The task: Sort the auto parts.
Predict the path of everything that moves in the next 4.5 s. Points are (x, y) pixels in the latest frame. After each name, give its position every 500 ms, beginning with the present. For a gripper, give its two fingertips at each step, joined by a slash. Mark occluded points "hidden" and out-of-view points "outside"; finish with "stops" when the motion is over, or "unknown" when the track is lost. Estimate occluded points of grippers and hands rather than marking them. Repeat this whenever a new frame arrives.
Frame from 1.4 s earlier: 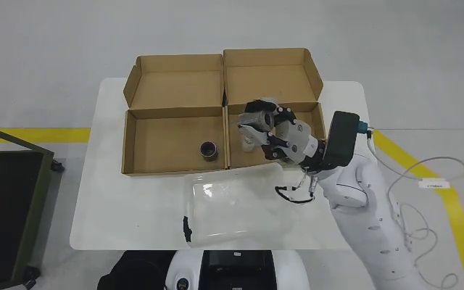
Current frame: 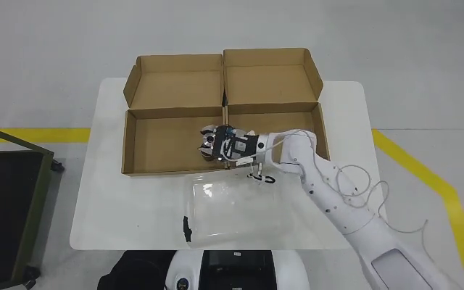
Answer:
silver metal cylindrical part: (209, 142) (209, 134) (209, 128) (208, 128) (206, 131) (203, 135) (200, 139) stops
robot's right gripper: (199, 147)/(202, 132) (199, 139)/(202, 126) (201, 132)/(204, 120) (202, 132)/(206, 116) (200, 129)/(205, 107) (200, 129)/(213, 90) (225, 141)/(247, 91) (263, 155)/(291, 107) (305, 164)/(343, 120) (324, 169)/(368, 129)

